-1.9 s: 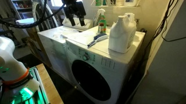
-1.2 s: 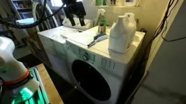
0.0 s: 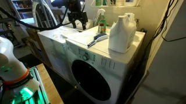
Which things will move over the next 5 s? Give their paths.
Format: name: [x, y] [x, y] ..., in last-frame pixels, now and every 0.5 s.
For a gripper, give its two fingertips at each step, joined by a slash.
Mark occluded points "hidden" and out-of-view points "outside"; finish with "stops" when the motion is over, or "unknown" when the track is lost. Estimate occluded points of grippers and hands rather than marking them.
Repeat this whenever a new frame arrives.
blue and white scrub brush: [98, 39] [98, 39] [98, 39] [98, 39] [98, 39] [98, 39] [98, 39] [98, 37] [97, 34] [96, 31] [98, 30]
gripper: [84, 30]/[76, 29] [91, 32]/[83, 31] [92, 31]/[83, 30] [91, 34]/[83, 33] [96, 38]/[88, 37] [98, 40]/[91, 39] [97, 42]/[94, 41] [97, 42]/[96, 42] [98, 40]/[97, 40] [95, 33]/[94, 33] [97, 28]/[96, 30]

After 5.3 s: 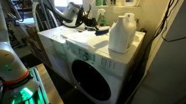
blue and white scrub brush: [99, 30] [99, 32] [99, 33] [100, 35] [100, 36] stops
gripper: [98, 29]/[98, 31] [98, 31]/[98, 33] [100, 34]/[99, 35] [101, 33]/[100, 35] [101, 34]/[100, 35] [100, 33]/[98, 40] [100, 31]/[97, 39] [97, 30]/[93, 38] [94, 26]/[90, 32] [90, 20]/[86, 24] [88, 18]/[83, 20]

